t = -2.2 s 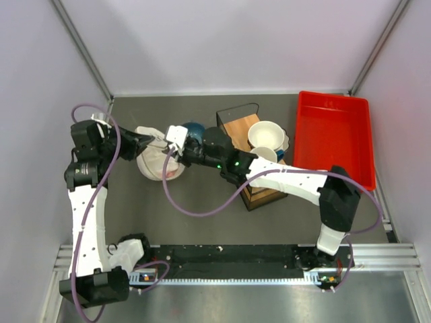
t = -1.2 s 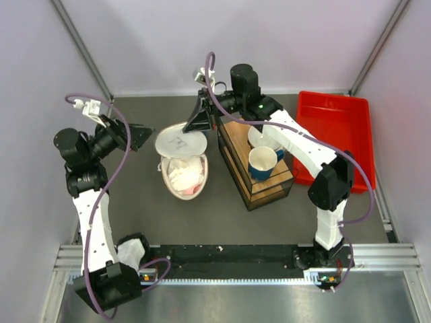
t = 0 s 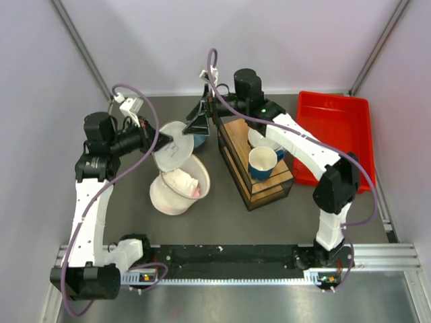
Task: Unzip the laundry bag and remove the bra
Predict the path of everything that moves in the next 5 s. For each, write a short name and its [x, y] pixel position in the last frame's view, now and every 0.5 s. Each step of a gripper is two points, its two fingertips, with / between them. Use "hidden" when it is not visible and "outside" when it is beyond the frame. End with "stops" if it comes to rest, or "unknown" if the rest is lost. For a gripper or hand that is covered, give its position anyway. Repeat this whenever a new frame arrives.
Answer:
white mesh laundry bag: [178, 172] [174, 177] [169, 182] [166, 182] [167, 182] [169, 184] [168, 186] [168, 183] [168, 174] [168, 169] [170, 181]
white bra: [180, 183] [175, 188] [171, 193] [168, 195] [171, 195] [173, 197] [171, 197] [173, 195] [177, 188] [181, 183] [188, 189]
pink bra: [191, 191] [185, 194] [182, 193] hidden hidden [183, 194] hidden hidden hidden hidden [173, 189]
robot's left gripper: [172, 138]/[172, 138] [166, 151]/[166, 151] [164, 160]/[164, 160] [152, 156]/[152, 156] [151, 154]/[151, 154] [161, 163]/[161, 163] [155, 163]/[155, 163] [153, 163]/[153, 163] [151, 161]/[151, 161] [149, 151]/[149, 151] [147, 150]/[147, 150]
robot's right gripper: [183, 131]/[187, 118] [189, 144]/[197, 133] [183, 171]/[188, 165] [176, 191]/[179, 186] [186, 197]/[191, 189] [193, 187]/[199, 178] [179, 189]/[187, 180] [175, 193]/[182, 185] [181, 184]/[181, 184] [180, 163]/[180, 163] [199, 188]/[199, 188]

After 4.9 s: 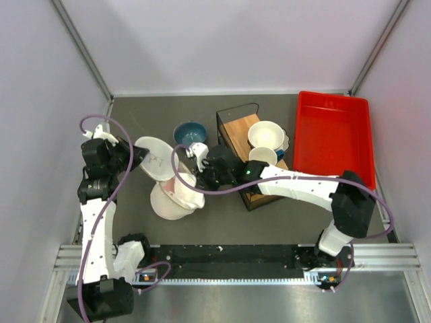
white mesh laundry bag: [169, 180] [176, 185] [180, 184] [178, 179] [174, 168] [174, 161] [171, 169] [168, 178] [167, 180] [169, 183] [177, 187]
white bra: [187, 191] [197, 160] [208, 100] [268, 78] [307, 115] [325, 147] [331, 149] stops
pink bra: [173, 189] hidden [189, 195] [187, 189] [181, 177] [179, 172] [176, 180] [172, 187] [170, 191] [173, 194] [185, 194]
robot's left gripper: [147, 150]/[147, 150] [150, 152]/[150, 152] [159, 150]/[159, 150] [158, 144]/[158, 144] [155, 133]/[155, 133] [155, 127]/[155, 127] [162, 145]/[162, 145] [156, 149]/[156, 149] [154, 153]/[154, 153] [150, 161]/[150, 161] [156, 162]/[156, 162]
robot's right gripper: [196, 186]/[196, 186] [197, 158]/[197, 158] [227, 84]/[227, 84] [324, 58]/[324, 58] [341, 120]/[341, 120] [337, 109]/[361, 119] [245, 111]/[261, 106] [184, 183]/[194, 173] [175, 191]/[185, 182] [186, 192]/[186, 192] [203, 171]/[203, 171]

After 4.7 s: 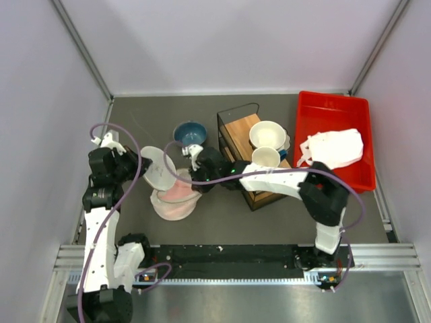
white mesh laundry bag: [171, 185] [181, 187] [187, 188] [187, 188] [189, 189] [193, 185] [187, 176] [180, 166] [184, 160] [194, 158] [193, 160]
pink bra: [176, 194] [190, 194] [198, 196] [196, 200] [199, 199] [208, 192] [198, 179] [188, 165] [188, 154] [196, 147] [194, 151]
robot's left gripper: [150, 161]/[150, 161] [159, 166]/[159, 166] [163, 167]/[163, 167] [165, 166]/[165, 166] [166, 174]/[166, 174] [166, 172]/[166, 172] [165, 171]/[165, 171] [163, 163]/[163, 163] [162, 151]/[162, 151] [169, 156]/[169, 156] [176, 150]/[176, 150]
robot's right gripper: [193, 187]/[193, 187] [199, 174]/[204, 171] [187, 183]/[191, 179] [206, 207]/[214, 198] [208, 199]/[208, 199] [197, 176]/[197, 176] [182, 140]/[182, 140] [181, 128]/[181, 128] [177, 131]/[177, 131] [184, 113]/[184, 113] [177, 125]/[177, 125]

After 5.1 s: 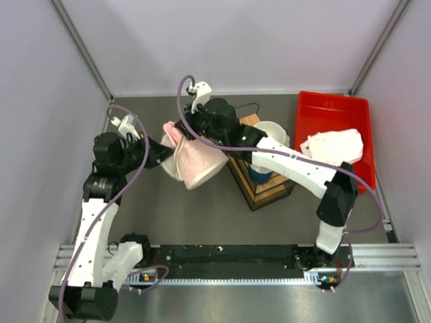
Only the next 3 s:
white mesh laundry bag: [193, 160] [201, 160] [201, 161] [203, 191] [199, 192] [188, 182] [179, 175]
pink bra: [193, 151] [193, 137] [189, 129] [204, 80] [270, 57] [305, 94] [327, 131]
robot's left gripper: [176, 150]/[176, 150] [178, 155]/[178, 155] [178, 159]/[178, 159] [181, 166]/[181, 166] [177, 164]/[177, 164] [168, 152]/[168, 152] [158, 146]/[158, 146]
robot's right gripper: [176, 124]/[176, 124] [183, 109]/[183, 109] [186, 102]/[186, 102] [206, 63]/[206, 63] [284, 35]/[284, 35] [346, 80]/[346, 80] [326, 92]/[346, 105]

